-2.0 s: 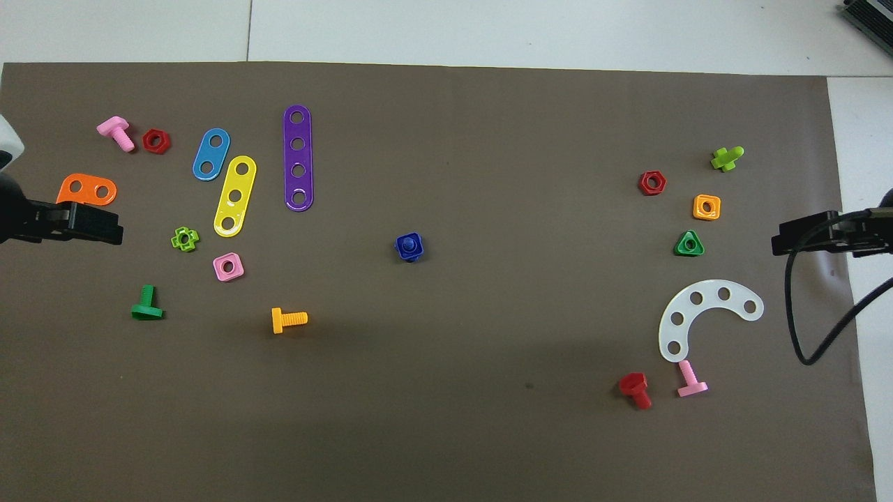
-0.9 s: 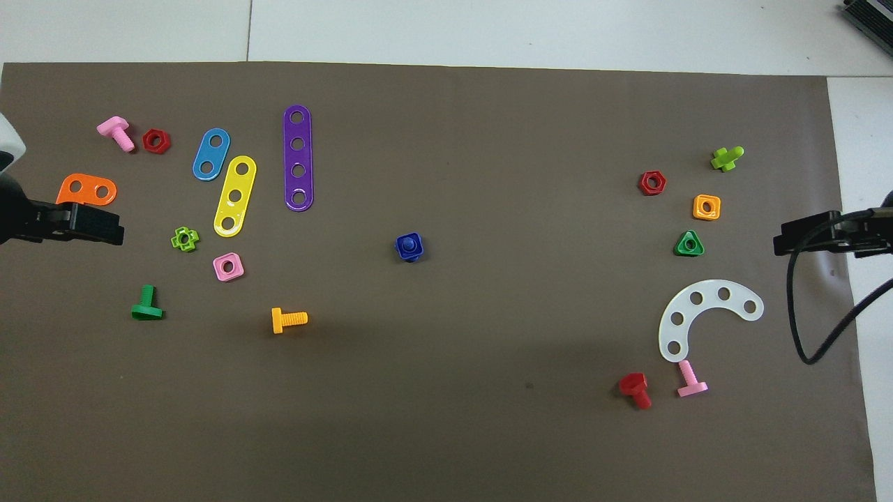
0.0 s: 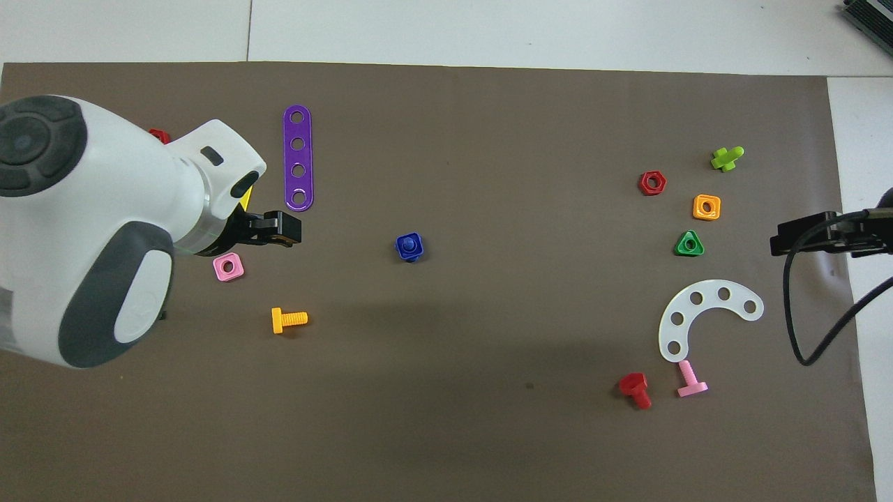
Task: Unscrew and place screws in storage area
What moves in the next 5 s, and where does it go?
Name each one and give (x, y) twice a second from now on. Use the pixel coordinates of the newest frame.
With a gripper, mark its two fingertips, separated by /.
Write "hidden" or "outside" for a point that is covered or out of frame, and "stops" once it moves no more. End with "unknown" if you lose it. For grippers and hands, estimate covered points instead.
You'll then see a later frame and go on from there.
robot's left gripper: (282, 235)/(215, 238) (351, 225)/(291, 230) (400, 225)/(346, 234) (426, 230)/(377, 237) (431, 235)/(386, 241) (431, 240)/(390, 246) (429, 242)/(391, 248) (425, 242)/(394, 247) stops

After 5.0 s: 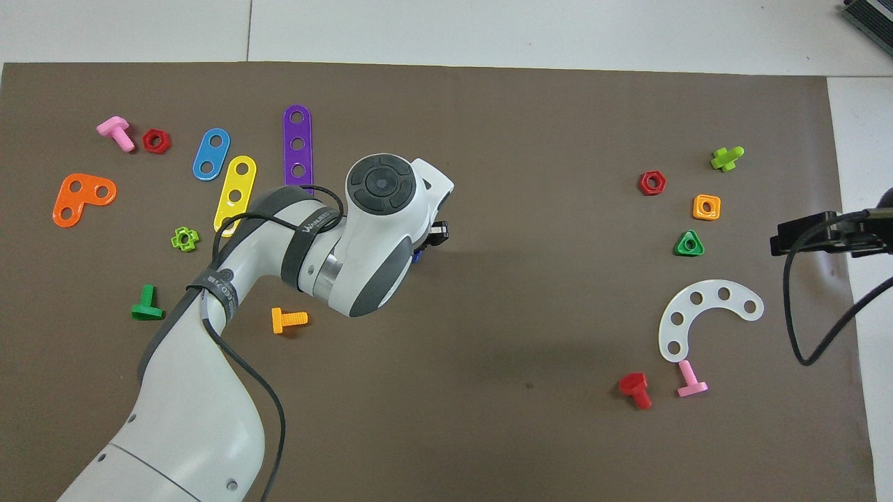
blue square nut: hidden hidden (366, 225) (304, 222) (282, 239) (284, 247) stops
robot's left gripper: (419, 240)/(395, 243) (414, 232)/(388, 236) (352, 206)/(326, 208) (308, 219)/(283, 217) (289, 237)/(265, 233) (292, 244)/(255, 237) (264, 230)/(215, 221) (191, 239)/(137, 231) (137, 245)/(72, 242) (107, 245)/(32, 244) (106, 245)/(30, 245)
robot's right gripper: (858, 246)/(782, 245) (858, 246)/(782, 245) (858, 247)/(783, 245) (840, 236)/(765, 236) (678, 206)/(610, 202) (507, 217)/(450, 214) (451, 239)/(398, 238) (432, 234)/(386, 236) (424, 247)/(397, 249) stops

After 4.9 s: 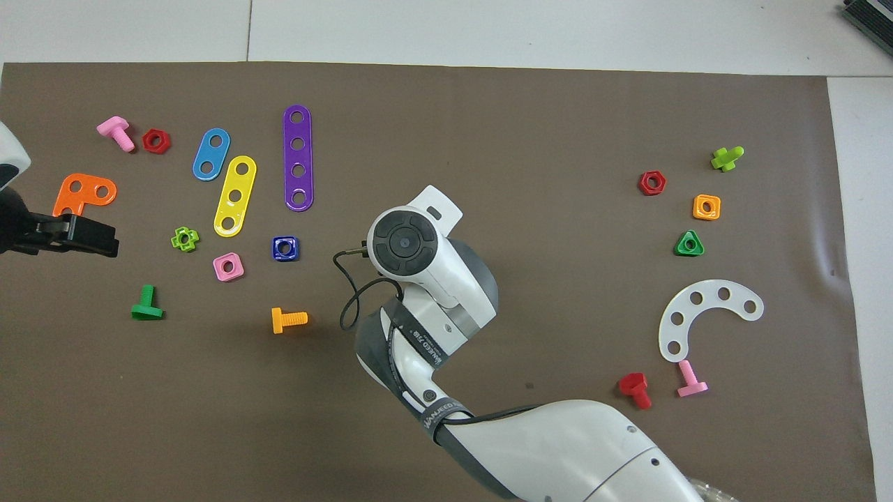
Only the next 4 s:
blue triangular-head screw: hidden hidden hidden hidden (636, 221) (648, 242) stops
robot's right gripper: (419, 246)/(398, 247) (417, 245)/(407, 246) (438, 222)/(427, 222) (617, 196)/(605, 196) (661, 234)/(651, 234) (661, 238)/(650, 238) (700, 212)/(654, 210) (805, 225)/(738, 220) (858, 246)/(781, 239)

